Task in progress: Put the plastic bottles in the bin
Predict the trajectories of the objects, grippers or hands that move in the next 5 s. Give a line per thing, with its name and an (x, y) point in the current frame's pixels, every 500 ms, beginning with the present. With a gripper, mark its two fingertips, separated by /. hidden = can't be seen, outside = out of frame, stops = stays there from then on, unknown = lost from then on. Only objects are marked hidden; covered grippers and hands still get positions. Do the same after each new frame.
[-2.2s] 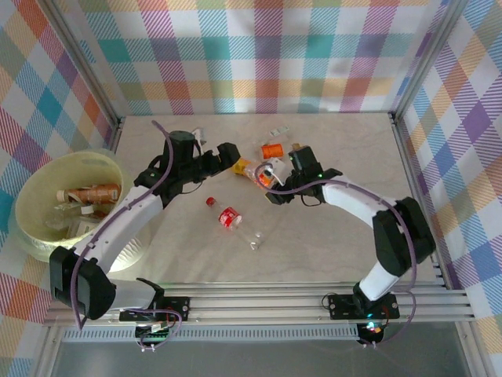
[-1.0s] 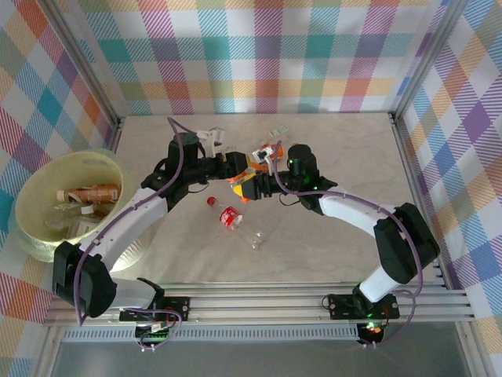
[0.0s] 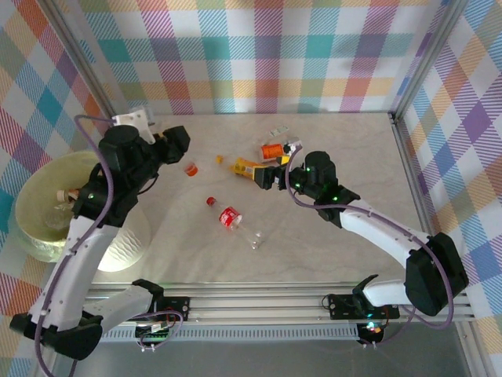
clear bottle with orange label and orange cap: (173, 149) (104, 141) (91, 156) (77, 170) (78, 177) (87, 180) stops
robot's left gripper: (166, 134)/(182, 129) (89, 127)/(108, 117) (33, 155)/(48, 138) (47, 176)/(51, 158) (46, 182)/(51, 150) (64, 159)/(74, 128) (114, 142)/(129, 119) (173, 144)/(196, 129) (174, 154)/(198, 141) (169, 157)/(194, 144) (171, 158)/(196, 145)
robot's right gripper: (255, 168)/(276, 160) (256, 167)/(277, 159) (256, 167)/(277, 159) (256, 169)/(278, 160) (255, 162)/(278, 158) (260, 161)/(282, 161) (256, 170)/(277, 171) (237, 218)/(257, 207) (238, 245)/(255, 224) (246, 242)/(260, 225) (248, 242)/(259, 227)

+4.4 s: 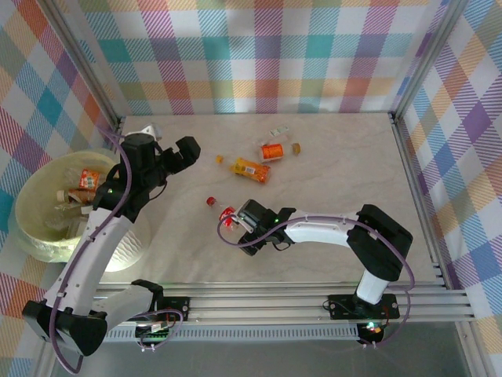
Coca-Cola bottle with red cap: (234, 223) (233, 217) (233, 207) (230, 183) (226, 168) (210, 165) (181, 159) (146, 150) (89, 142) (63, 174) (69, 193)
robot's left gripper: (168, 157)/(193, 144) (171, 158)/(196, 145) (179, 161)/(204, 150) (192, 166)/(214, 157) (214, 161)/(231, 157) (218, 160)/(228, 158) (196, 157)/(209, 154) (135, 139)/(153, 133) (65, 129)/(87, 118) (34, 169)/(48, 152) (62, 194)/(71, 178)
robot's right gripper: (245, 244)/(260, 225) (248, 244)/(261, 227) (243, 227)/(255, 215) (242, 200)/(256, 195) (223, 203)/(234, 196) (220, 201)/(232, 192) (224, 202)/(245, 183) (234, 192)/(258, 172) (235, 192)/(258, 172) (237, 192)/(261, 172) (234, 196)/(257, 176)

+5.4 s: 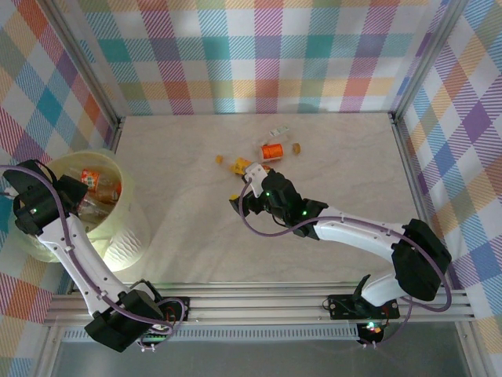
clear bottle with orange label and orange cap: (91, 181) (94, 181) (105, 183) hidden hidden (105, 183) stops
Coca-Cola bottle with red cap: (67, 200) (80, 203) stops
robot's left gripper: (61, 210)/(73, 189) (50, 215)/(68, 183) (74, 183)/(90, 154) (131, 154)/(147, 136) (192, 152)/(216, 142) (206, 159)/(230, 149) (200, 163)/(224, 152) (199, 165)/(224, 154) (198, 169)/(223, 158) (198, 167)/(222, 155) (206, 162)/(228, 150)
robot's right gripper: (234, 195)/(258, 176) (243, 183)/(269, 172) (251, 175)/(278, 169) (275, 166)/(301, 168) (290, 165)/(314, 172) (274, 159)/(294, 162) (256, 168)/(272, 164) (245, 184)/(262, 176) (247, 186)/(258, 181) (249, 182)/(260, 178) (245, 183)/(255, 179)

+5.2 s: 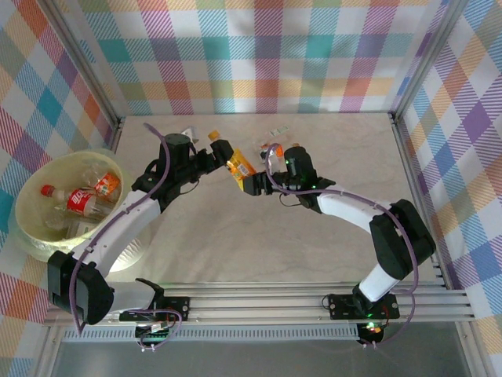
bottle with yellow label and yellow cap: (235, 162) (225, 167) (205, 167) (186, 168) hidden hidden (56, 185) (58, 201) (63, 208) (68, 206) (72, 200)
robot's left gripper: (209, 161)/(230, 149) (218, 155)/(232, 146) (213, 155)/(224, 148) (180, 150)/(195, 144) (125, 139)/(145, 133) (70, 134)/(93, 125) (25, 176)/(46, 163) (25, 207)/(44, 190) (22, 218)/(49, 190) (37, 203)/(59, 180) (44, 198)/(60, 184)
robot's right gripper: (240, 183)/(248, 180) (230, 187)/(236, 182) (228, 191)/(238, 183) (235, 192)/(250, 174) (241, 182)/(260, 166) (241, 178)/(262, 164) (241, 178)/(262, 165) (240, 178)/(262, 165) stops

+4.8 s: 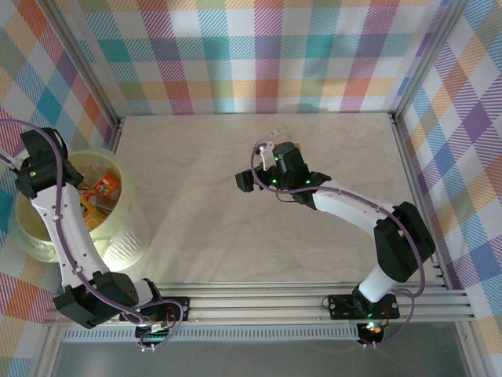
bottle with yellow label and yellow cap: (71, 200) (74, 200) (74, 208) (74, 213) stops
short bottle with orange label and gold cap: (278, 152) (278, 152) (278, 152) (278, 152) (278, 152) (278, 152) (278, 152) (281, 155) (287, 161) (293, 156) (287, 154)
robot's left gripper: (44, 199)/(60, 184) (30, 192)/(52, 171) (61, 175)/(82, 149) (59, 193)/(81, 167) (60, 190)/(83, 162) (116, 148)/(134, 128) (181, 142)/(201, 129) (180, 145)/(202, 132) (181, 146)/(203, 133) (194, 147)/(214, 134) (240, 152)/(259, 145)
robot's right gripper: (238, 176)/(260, 166) (238, 176)/(260, 166) (239, 176)/(262, 167) (239, 176)/(262, 167) (251, 166)/(275, 162) (283, 141)/(306, 147) (277, 139)/(298, 152) (274, 147)/(295, 160) (281, 164)/(297, 172) (286, 168)/(299, 172) (277, 167)/(289, 166)

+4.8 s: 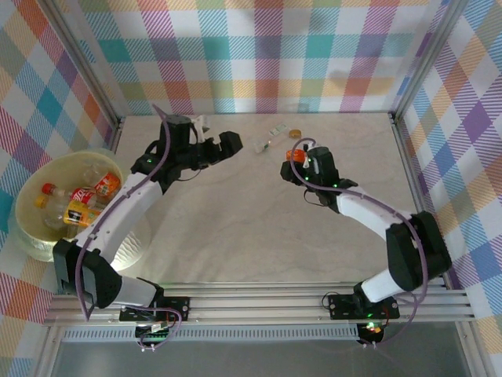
short bottle with orange label and gold cap: (296, 153) (274, 155) (261, 158) (255, 158) (233, 156) (172, 150) (98, 151) hidden (74, 186) (92, 191) (95, 189)
robot's left gripper: (222, 153)/(242, 143) (252, 149)/(269, 143) (260, 149)/(272, 145) (259, 151)/(268, 148) (234, 149)/(246, 146) (162, 137)/(182, 133) (65, 150)/(89, 140) (34, 170)/(55, 156) (47, 185)/(61, 166) (57, 186)/(75, 158) (69, 170)/(89, 141)
robot's right gripper: (284, 167)/(298, 169) (266, 172)/(275, 169) (255, 176)/(262, 172) (252, 176)/(259, 172) (256, 171)/(271, 162) (269, 167)/(290, 159) (271, 165)/(293, 159) (266, 163)/(288, 157) (265, 161)/(286, 154) (265, 158)/(287, 154) (274, 154)/(295, 159)

